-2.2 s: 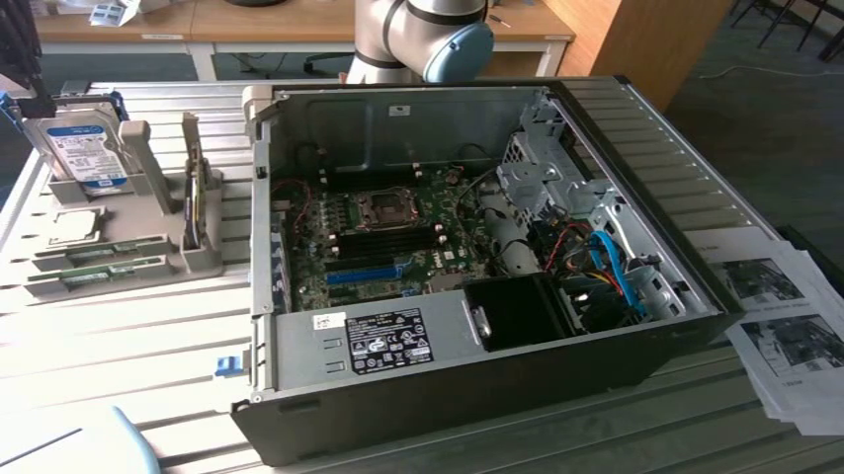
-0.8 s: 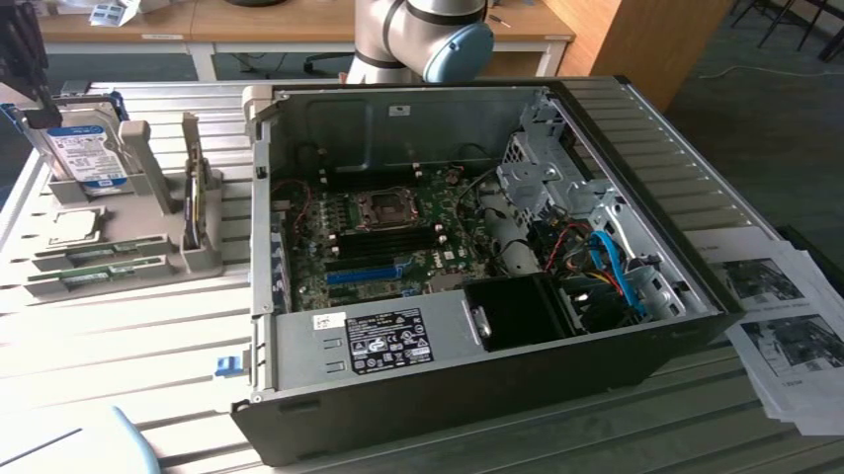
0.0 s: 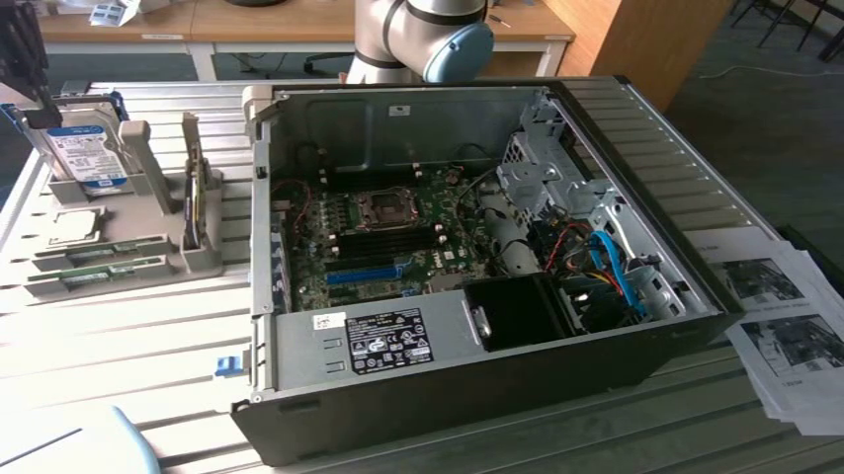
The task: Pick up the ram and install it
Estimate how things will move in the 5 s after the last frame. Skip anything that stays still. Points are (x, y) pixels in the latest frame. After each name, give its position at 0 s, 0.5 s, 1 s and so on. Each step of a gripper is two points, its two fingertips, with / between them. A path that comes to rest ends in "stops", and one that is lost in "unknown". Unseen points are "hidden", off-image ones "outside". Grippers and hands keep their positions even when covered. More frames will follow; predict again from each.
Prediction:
black two-finger gripper: (44, 128)/(48, 121) (44, 130)/(48, 123) (42, 132)/(46, 126) (40, 136)/(44, 129) (38, 138)/(42, 131) (37, 140)/(41, 133) (37, 141)/(41, 134) stops

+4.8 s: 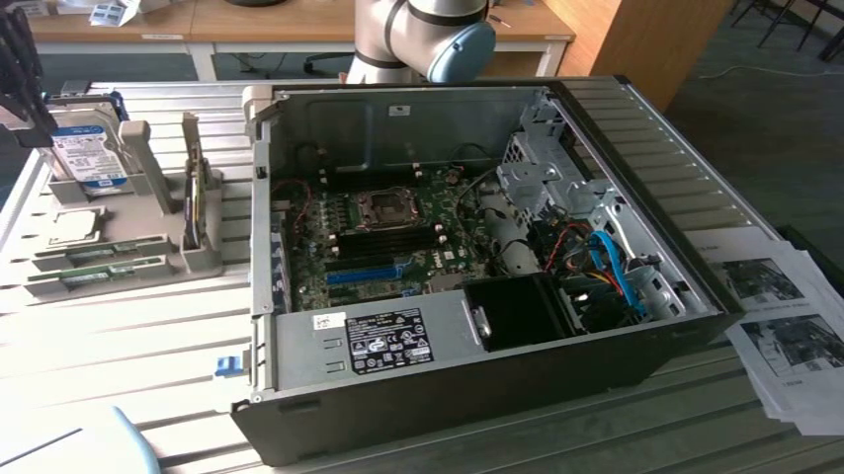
black two-finger gripper: (36, 147)/(40, 141) (36, 147)/(40, 141) (38, 150)/(42, 143) (42, 156)/(46, 149) (45, 160)/(49, 154) (48, 166)/(52, 159) (52, 172)/(56, 165) (55, 176)/(59, 170) (58, 181)/(62, 174) (60, 185)/(64, 179) (63, 190)/(67, 183)

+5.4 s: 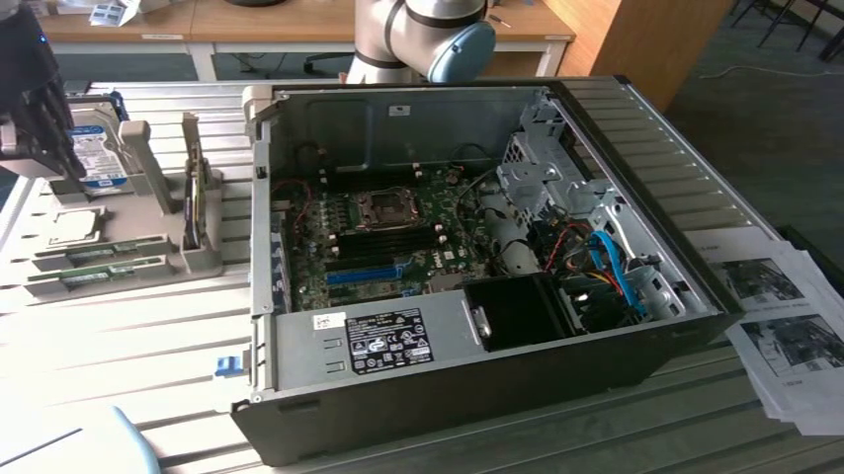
black two-finger gripper: (65, 194)/(69, 187) (68, 198)/(72, 191) (71, 202)/(75, 195) (75, 206)/(79, 199) (76, 209)/(80, 202) (78, 211)/(82, 205) (80, 214)/(84, 207) (81, 216)/(85, 210) (81, 219)/(85, 213) (78, 225)/(82, 219) (77, 228)/(81, 221)

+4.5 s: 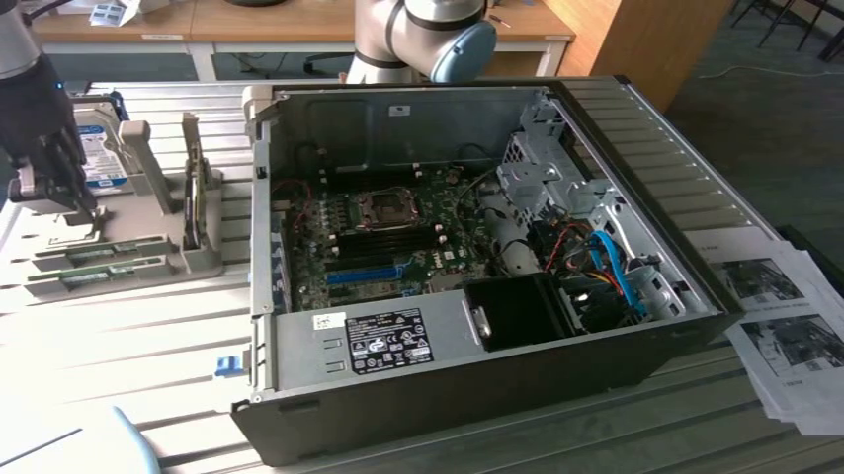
black two-finger gripper: (78, 225)/(82, 219) (77, 228)/(81, 221) (77, 230)/(81, 223) (78, 232)/(82, 225) (80, 234)/(84, 227) (83, 237)/(87, 230) (86, 241)/(90, 234) (89, 244)/(92, 237) (91, 246)/(95, 240) stops

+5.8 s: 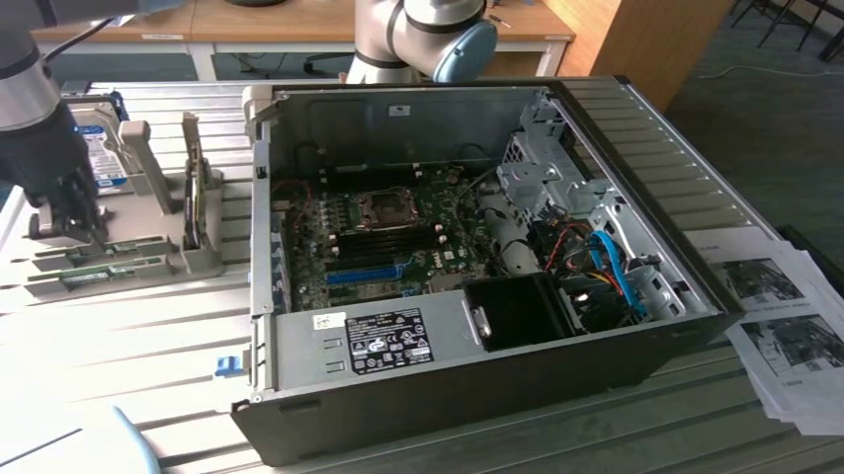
black two-finger gripper: (92, 254)/(96, 248) (91, 257)/(95, 251) (91, 258)/(95, 252) (93, 260)/(97, 253) (95, 262)/(99, 255) (96, 265)/(100, 258) (98, 267)/(102, 261) stops

